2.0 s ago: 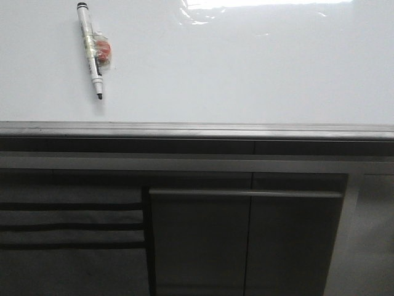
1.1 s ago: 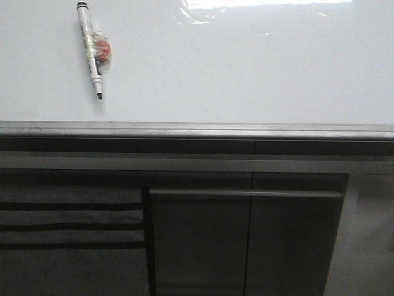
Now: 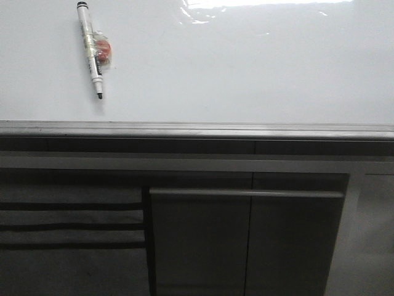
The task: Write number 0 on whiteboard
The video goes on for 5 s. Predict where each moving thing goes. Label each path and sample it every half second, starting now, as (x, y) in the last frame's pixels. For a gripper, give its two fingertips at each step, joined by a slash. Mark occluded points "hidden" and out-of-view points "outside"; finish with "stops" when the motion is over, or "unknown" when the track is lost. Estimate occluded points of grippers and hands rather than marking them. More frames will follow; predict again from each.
white marker with taped red magnet: (91, 51) (91, 51) (91, 51) (91, 49) (91, 48) (90, 46) (85, 36) (95, 35) (135, 66) (143, 69) (146, 64)
robot's left gripper: outside outside (3, 37)/(35, 32) (76, 66)/(103, 64) (74, 70)/(91, 69) (73, 69)/(86, 70) (77, 68)/(83, 70) (59, 76)/(60, 82) (90, 109)/(88, 118) (91, 109)/(89, 117) (98, 103)/(97, 111)
robot's right gripper: outside outside outside outside outside outside outside outside (281, 2)/outside (174, 48)/(173, 32) (175, 44)/(174, 36)

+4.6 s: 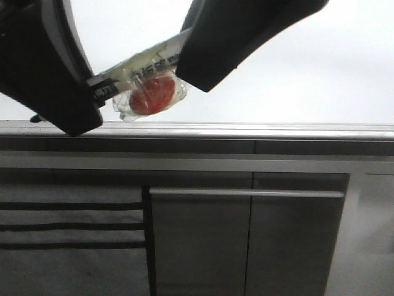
white marker with taped red magnet: (143, 68) (147, 63) (200, 56) (253, 49) (293, 43) (281, 40) (270, 38) (210, 9) (193, 4) (185, 2) (173, 4)
robot's left gripper: (93, 108)/(91, 116) (99, 102)/(98, 110) outside/(91, 6) outside outside outside outside (20, 5)/(23, 26) (135, 35)/(146, 60) (146, 29)/(152, 39) (133, 32)/(136, 36)
robot's right gripper: (176, 47)/(174, 33) (175, 44)/(174, 36) outside (329, 3)/(336, 6) (294, 33)/(301, 38) (287, 73)/(293, 77) (279, 20)/(285, 24) outside outside outside outside

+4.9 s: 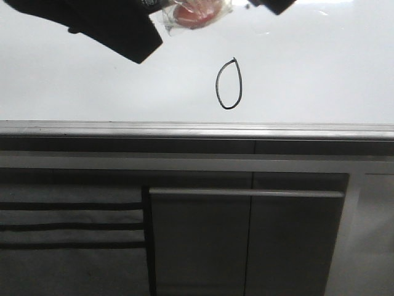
white marker with taped red magnet: (179, 0) (149, 21) (120, 42) (90, 62) stops
robot's left gripper: (144, 34)/(146, 39) (79, 41)/(85, 42) (85, 67)/(91, 68) (86, 70)/(105, 73) (20, 24)/(41, 27) outside outside outside outside stops

